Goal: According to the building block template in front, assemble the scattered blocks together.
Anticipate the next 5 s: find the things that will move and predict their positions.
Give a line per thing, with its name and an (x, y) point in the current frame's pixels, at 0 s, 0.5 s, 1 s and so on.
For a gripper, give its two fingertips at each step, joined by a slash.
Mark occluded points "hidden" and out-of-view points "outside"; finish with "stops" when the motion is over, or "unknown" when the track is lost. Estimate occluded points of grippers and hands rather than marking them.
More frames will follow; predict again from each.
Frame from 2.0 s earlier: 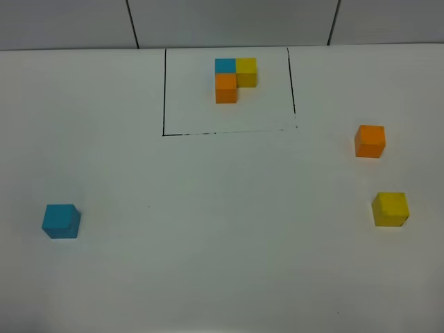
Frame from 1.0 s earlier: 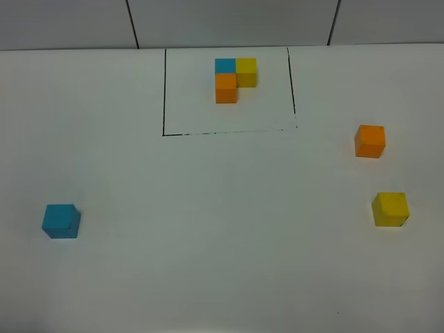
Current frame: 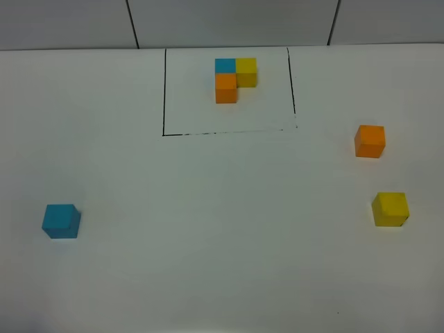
blue cube: (61, 221) (61, 221) (61, 221) (61, 221) (61, 221) (61, 221) (61, 221) (61, 221) (61, 221) (60, 217) (60, 205)
left gripper: outside outside outside (32, 196)/(0, 194) (86, 216)/(20, 213) (89, 230)/(21, 227) (82, 226)/(16, 228) (90, 227)/(26, 230) (87, 232)/(38, 235) (76, 232)/(47, 233) (94, 213)/(67, 209)

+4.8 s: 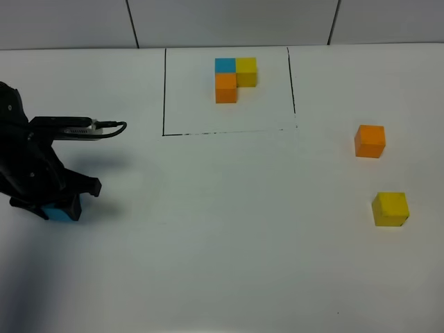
blue cube: (60, 205) hidden hidden (231, 149) (233, 156) (233, 157) (234, 157) hidden (234, 157) stops
left gripper: (76, 221)/(46, 219) (134, 195)/(112, 187) (188, 171)/(174, 157) (225, 173)/(218, 152) (233, 180)/(228, 157) (233, 181)/(228, 159) (232, 182)/(227, 157) (237, 182)/(224, 140) (230, 155)/(198, 117) (175, 120)/(129, 97) (113, 112)/(60, 99)

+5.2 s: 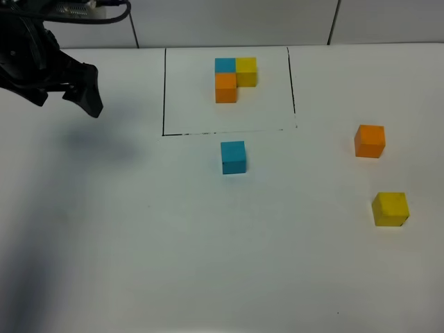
left gripper: (96, 117)/(40, 105) (67, 130)/(15, 121) (35, 135)/(0, 132) outside outside outside outside outside outside outside outside

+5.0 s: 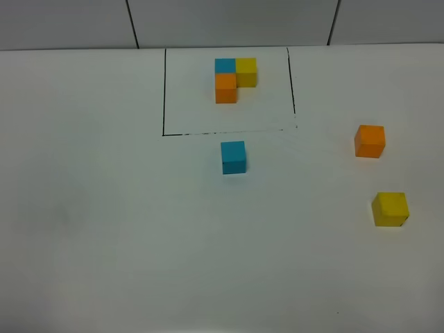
orange cube: (370, 141) (370, 141) (370, 141) (370, 141) (370, 141) (373, 143) (378, 146) (359, 147) (285, 179) (254, 193) (239, 196)
right gripper: outside (439, 261)/(443, 273) (394, 156)/(443, 163) (355, 132)/(415, 132) (348, 142)/(404, 143) (355, 146)/(402, 146) (362, 153)/(396, 152) (342, 156)/(374, 153) (269, 187)/(301, 187) (238, 201)/(269, 201) (224, 205)/(254, 203)

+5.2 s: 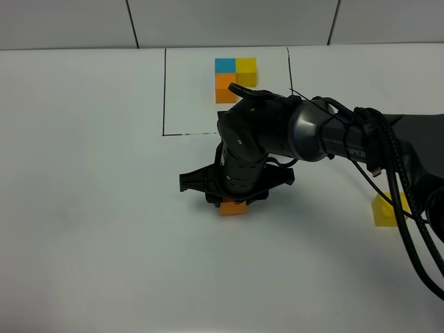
orange cube: (233, 198) (238, 195) (239, 188) (238, 185) (237, 183) (235, 180) stops
right gripper: (218, 206)/(248, 204) (223, 204)/(253, 202) (224, 198)/(254, 196) (224, 194)/(253, 192) (222, 192)/(251, 190) (221, 189)/(249, 188) (221, 189)/(249, 188) (220, 187)/(249, 186) (220, 186)/(249, 186) (215, 185)/(255, 186) (212, 190)/(277, 185)

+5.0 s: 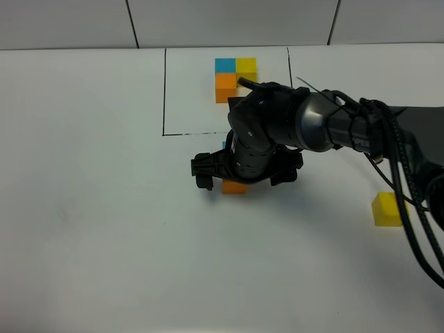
yellow cube: (391, 209) (391, 209) (391, 209) (391, 209) (391, 209) (391, 209) (390, 203) (346, 185) (304, 165) (284, 157) (270, 155)
right gripper: (208, 189)/(273, 185) (258, 196)/(324, 193) (307, 202)/(375, 201) (357, 209)/(425, 209) (364, 216)/(422, 216) (369, 223)/(416, 223) (374, 219)/(408, 216) (343, 206)/(358, 187) (311, 188)/(313, 162) (295, 178)/(293, 154) (284, 175)/(280, 151)

